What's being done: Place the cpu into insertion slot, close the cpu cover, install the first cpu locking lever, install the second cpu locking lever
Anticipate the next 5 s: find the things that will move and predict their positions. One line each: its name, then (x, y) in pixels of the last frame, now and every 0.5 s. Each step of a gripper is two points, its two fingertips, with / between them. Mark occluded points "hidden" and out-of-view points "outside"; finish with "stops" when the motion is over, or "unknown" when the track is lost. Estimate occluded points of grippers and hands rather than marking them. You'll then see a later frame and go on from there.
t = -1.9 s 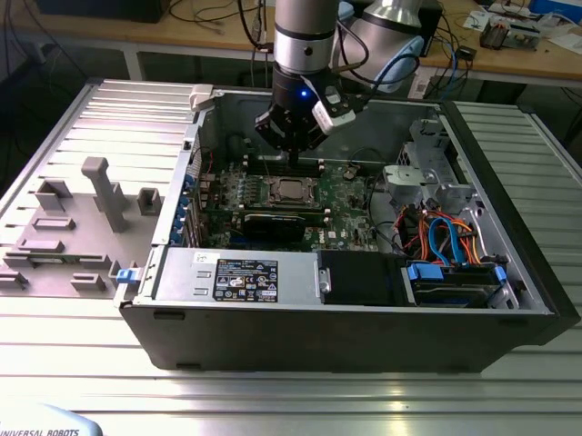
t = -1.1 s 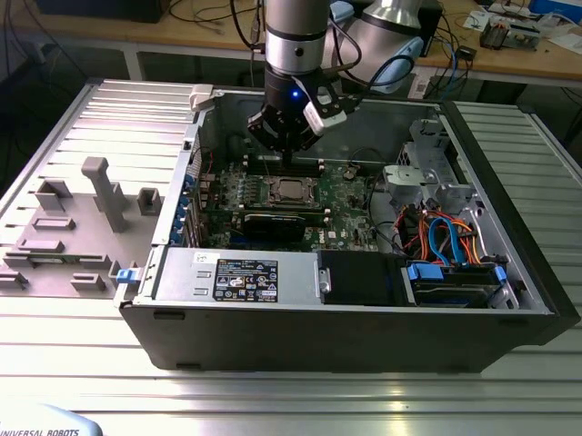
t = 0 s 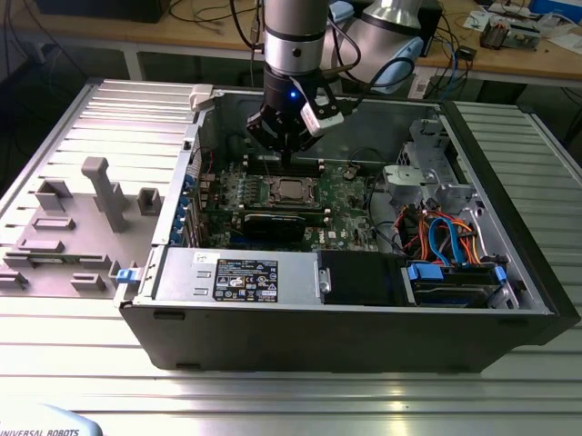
gripper: (285, 168)/(285, 168) (285, 168)/(285, 168) (274, 167)/(274, 167) (263, 167)/(263, 167) (253, 167)/(253, 167) (253, 167)/(253, 167) (253, 165)/(252, 165) stops

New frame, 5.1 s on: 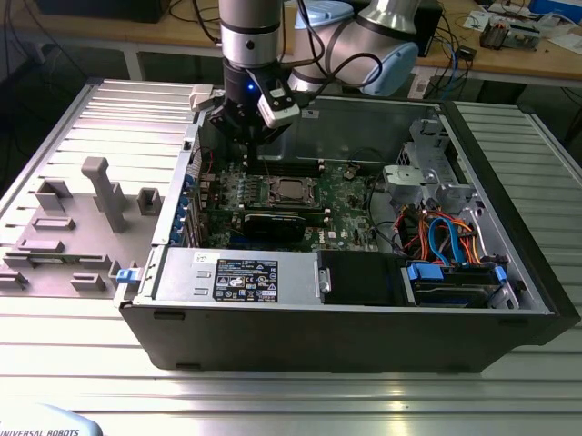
metal cpu locking lever: (266, 169) (266, 169) (266, 169) (268, 168) (269, 167) (270, 167) (273, 167) (278, 168) (283, 169) stops
gripper: (252, 161)/(252, 161) (252, 158)/(252, 158) (253, 156)/(252, 156) (253, 154)/(253, 154) (260, 154)/(259, 154) (265, 154)/(264, 154) (270, 154)/(269, 154) (273, 154)/(273, 154) (276, 155)/(276, 155) stops

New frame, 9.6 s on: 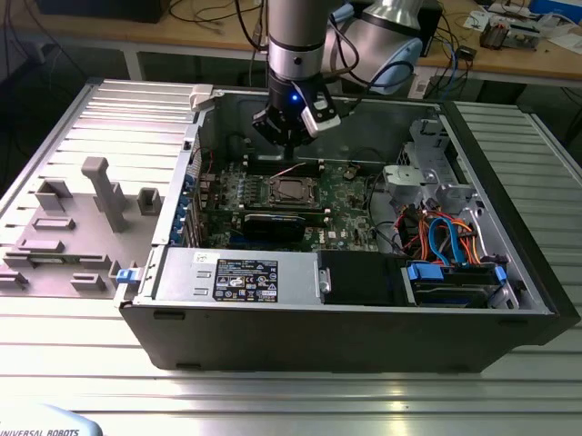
gripper: (288, 159)/(287, 159) (291, 162)/(291, 162) (291, 163)/(291, 163) (291, 163)/(291, 163) (292, 163)/(291, 163) (293, 164)/(293, 164) (293, 165)/(293, 165) (294, 166)/(294, 166) (297, 169)/(297, 169) stops

